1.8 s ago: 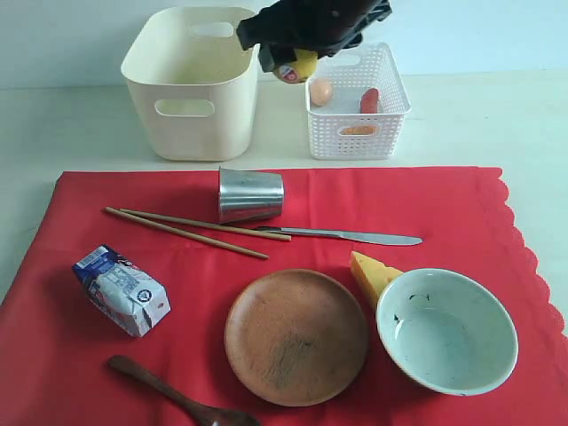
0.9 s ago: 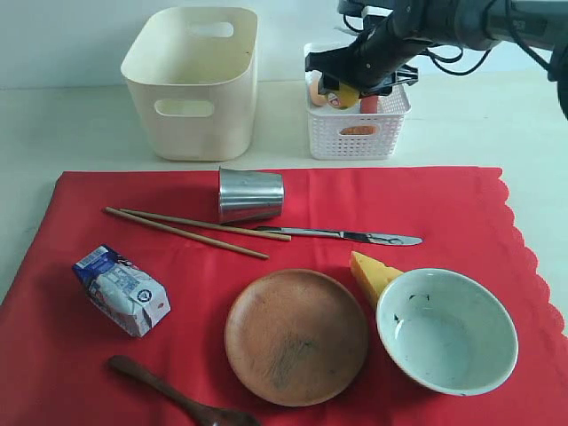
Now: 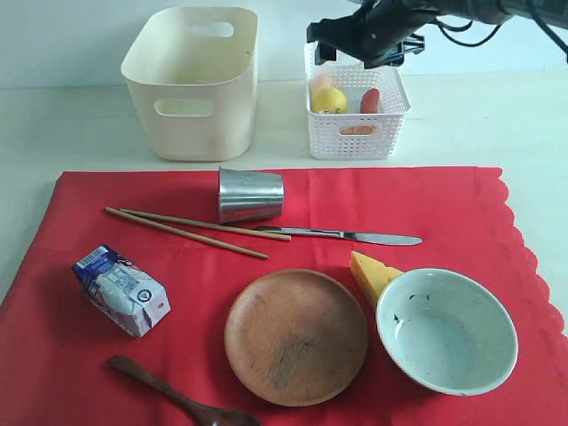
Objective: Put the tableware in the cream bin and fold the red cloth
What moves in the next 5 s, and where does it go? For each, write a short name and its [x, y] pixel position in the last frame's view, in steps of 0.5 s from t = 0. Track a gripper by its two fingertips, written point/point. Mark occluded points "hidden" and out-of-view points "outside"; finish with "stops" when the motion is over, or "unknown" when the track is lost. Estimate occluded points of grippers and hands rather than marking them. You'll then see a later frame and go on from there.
yellow lemon: [329, 102] [335, 102] [341, 102] stops
yellow cheese wedge: [375, 277] [375, 277] [375, 277] [375, 277] [375, 277] [375, 277] [375, 277] [377, 278] [384, 278] [391, 275] [382, 233]
robot's right gripper: [318, 57]/[365, 61] [333, 30]/[385, 35] outside outside outside [406, 198]/[455, 176] [393, 200]/[439, 180] [355, 258]/[397, 227] [360, 287]/[399, 257] [364, 280]/[388, 262] [351, 241]/[373, 224]

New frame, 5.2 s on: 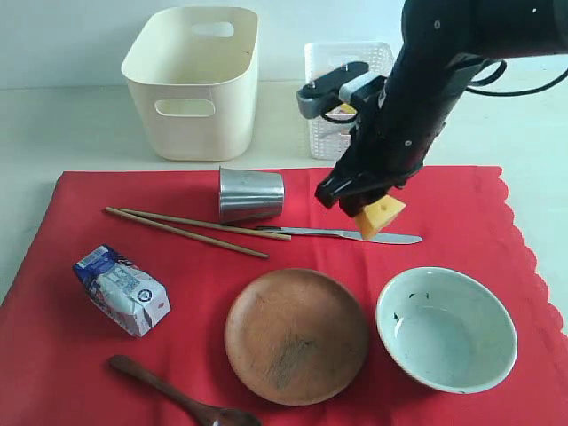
yellow cheese wedge: [378, 216] [354, 111] [355, 67] [348, 81] [333, 107] [328, 114] stops
robot's right gripper: [348, 213]/[371, 196] [320, 96]/[346, 80] [338, 47]/[363, 36] [327, 65]/[350, 59] [311, 92]/[344, 85] [308, 47]/[354, 38] [315, 23]/[365, 16] [289, 9]/[344, 5] [197, 28]/[259, 15] [108, 128]/[171, 93] [79, 259]/[137, 213]

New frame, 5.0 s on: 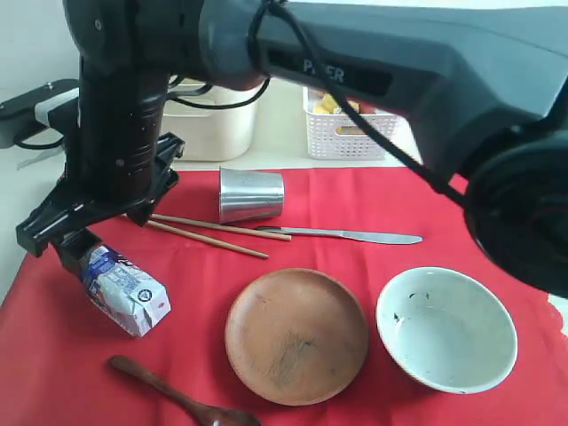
blue and white milk carton: [122, 290] [122, 290] [122, 290] [125, 266] [150, 187] [246, 56] [345, 19] [356, 72] [362, 96] [372, 95] [372, 95]
robot's right gripper: [78, 263]/[137, 217] [78, 275]/[136, 234] [84, 301]/[142, 260] [102, 317]/[142, 287] [116, 192]/[159, 167] [230, 49]/[271, 34] outside [335, 88]/[365, 88] [324, 64]/[374, 63] [338, 4]/[396, 5] outside

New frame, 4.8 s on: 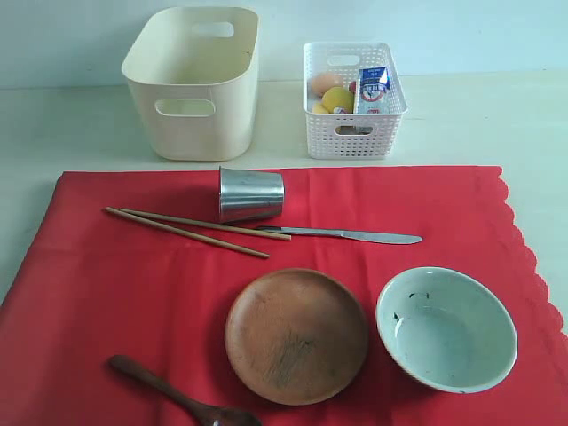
pale green bowl: [446, 330] [446, 330] [446, 330] [446, 330] [446, 330] [446, 330] [446, 330] [446, 330] [445, 323] [442, 306] [441, 281]
robot's right gripper: outside outside outside [546, 30]/outside [547, 171]/outside [523, 233]/outside [479, 260]/[556, 247] [453, 293]/[523, 284] [462, 312]/[503, 306] [474, 307]/[483, 305] [477, 281]/[481, 281]

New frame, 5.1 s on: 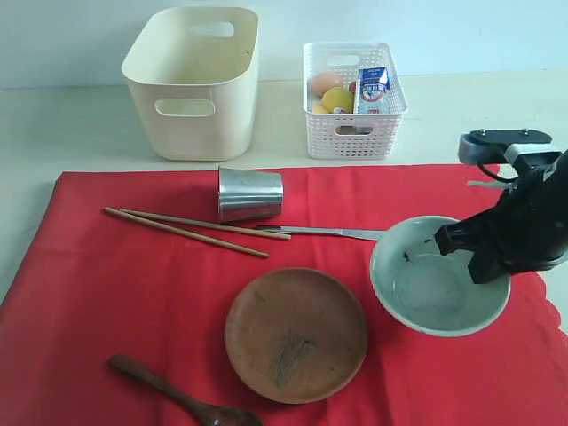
pale green bowl: [440, 276] [426, 227] [384, 60] [211, 23] [153, 25] [167, 26] [185, 51] [194, 92] [198, 99] stops
robot's right gripper: [475, 272]/[479, 272] [461, 230]/[465, 230] [417, 73]/[421, 74] [263, 28]/[267, 29] [145, 24]/[149, 25] [221, 13]/[224, 13] [216, 42]/[231, 43] [201, 3]/[235, 11] [227, 33]/[263, 32] [262, 69]/[297, 59] [253, 19]/[292, 10]

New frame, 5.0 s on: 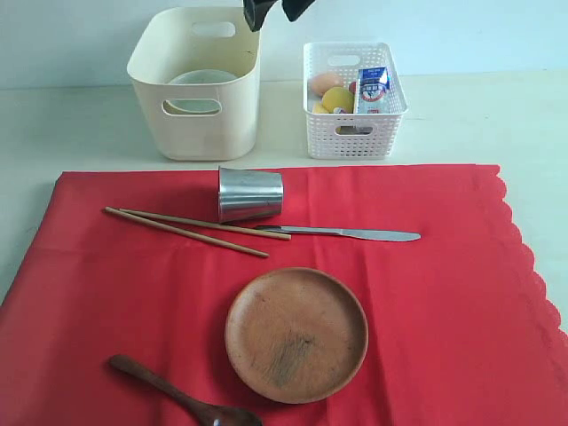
dark wooden spoon: [187, 398] [187, 398] [187, 398] [187, 398] [187, 398] [187, 398] [187, 398] [187, 398] [187, 398] [187, 398] [176, 381]
robot's right gripper: [253, 19]/[292, 10] [272, 46]/[312, 35] [264, 119]/[302, 105] [219, 184]/[256, 170] [134, 308]/[171, 269] [127, 424]/[155, 373] [125, 409]/[151, 363] [152, 410]/[175, 367] [159, 398]/[171, 375] [161, 407]/[178, 376] [159, 386]/[165, 374]

